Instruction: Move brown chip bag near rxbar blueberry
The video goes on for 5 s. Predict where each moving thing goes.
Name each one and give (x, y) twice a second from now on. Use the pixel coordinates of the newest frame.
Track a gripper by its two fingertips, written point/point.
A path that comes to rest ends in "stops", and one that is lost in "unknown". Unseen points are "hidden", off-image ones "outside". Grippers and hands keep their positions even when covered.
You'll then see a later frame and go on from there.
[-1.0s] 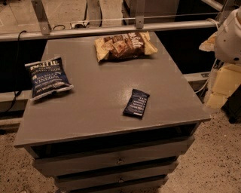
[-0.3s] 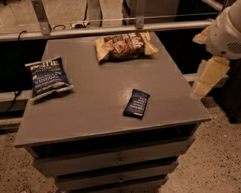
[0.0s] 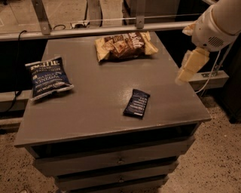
brown chip bag: (125, 46) (125, 46) (125, 46) (125, 46) (125, 46) (125, 45) (124, 44) (124, 41) (124, 35) (123, 38) (124, 47)
robot gripper: (179, 82)/(183, 31) (159, 67)/(169, 23) (141, 57)/(154, 20) (133, 57)/(146, 24) (130, 56)/(141, 28) (131, 55)/(138, 31) (131, 53)/(136, 35) (133, 44)/(135, 35) (135, 37)/(137, 28) (135, 38)/(137, 29) (137, 48)/(139, 38)

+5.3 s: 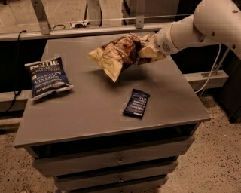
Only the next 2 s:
brown chip bag: (125, 54) (122, 63) (121, 67) (121, 68) (121, 69)
robot gripper: (138, 54)/(140, 44) (135, 65)/(138, 55) (137, 74)/(142, 59) (142, 82)/(149, 58) (146, 90)/(156, 57)

